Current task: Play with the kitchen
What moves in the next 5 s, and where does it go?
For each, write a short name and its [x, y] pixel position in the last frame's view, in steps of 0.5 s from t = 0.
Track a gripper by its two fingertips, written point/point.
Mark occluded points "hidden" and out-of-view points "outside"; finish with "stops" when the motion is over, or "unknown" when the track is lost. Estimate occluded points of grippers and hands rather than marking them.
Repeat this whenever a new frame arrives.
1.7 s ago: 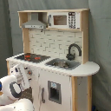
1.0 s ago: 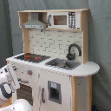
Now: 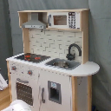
gripper: [1, 70]/[7, 79] outside/[3, 78] outside outside outside outside outside outside/[4, 83] [3, 83]/[12, 85] [5, 81]/[14, 85] [5, 79]/[14, 85]

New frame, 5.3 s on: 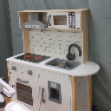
gripper: [5, 79]/[14, 85] [7, 81]/[15, 88] [9, 83]/[16, 90] [11, 83]/[18, 91] [14, 81]/[19, 91] [16, 81]/[20, 91] [18, 81]/[21, 91] [20, 81]/[22, 91] [22, 80]/[23, 90] [24, 79]/[24, 88] [26, 78]/[26, 87]

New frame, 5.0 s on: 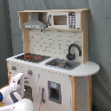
white oven door with window: [25, 94] [24, 94] [23, 95] [20, 96] [17, 96] [15, 96] [13, 96] [12, 96] [11, 96] [11, 96] [12, 96]
gripper: [26, 78]/[26, 87] [26, 80]/[26, 84] [23, 82]/[23, 82] [19, 83]/[19, 83] [16, 84]/[16, 84] [13, 84]/[13, 84] [11, 85]/[11, 85] [11, 83]/[10, 88] [10, 82]/[9, 92] [9, 83]/[8, 93] [9, 81]/[8, 91]

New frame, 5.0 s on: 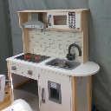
gripper: [9, 81]/[8, 91] [7, 79]/[7, 89] [5, 75]/[5, 85] [1, 69]/[3, 79] outside/[1, 73] outside/[1, 68] outside/[1, 65] outside/[2, 62] outside/[3, 60] [2, 48]/[6, 57] [4, 46]/[8, 55]

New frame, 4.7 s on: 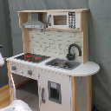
gripper: [3, 47]/[7, 56] [5, 46]/[9, 55] [6, 48]/[9, 56] [6, 51]/[9, 59] [9, 52]/[11, 60] [12, 54]/[13, 61] [13, 59]/[14, 65] [15, 64]/[15, 69] [18, 67]/[19, 71] [20, 71]/[21, 75] [20, 75]/[22, 78]

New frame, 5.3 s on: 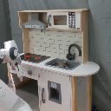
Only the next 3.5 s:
gripper: [21, 77]/[22, 81] [21, 80]/[23, 84] [21, 83]/[23, 86] [21, 84]/[22, 88] [21, 86]/[21, 86] [20, 88]/[20, 88] [17, 91]/[17, 91] [14, 91]/[14, 91]

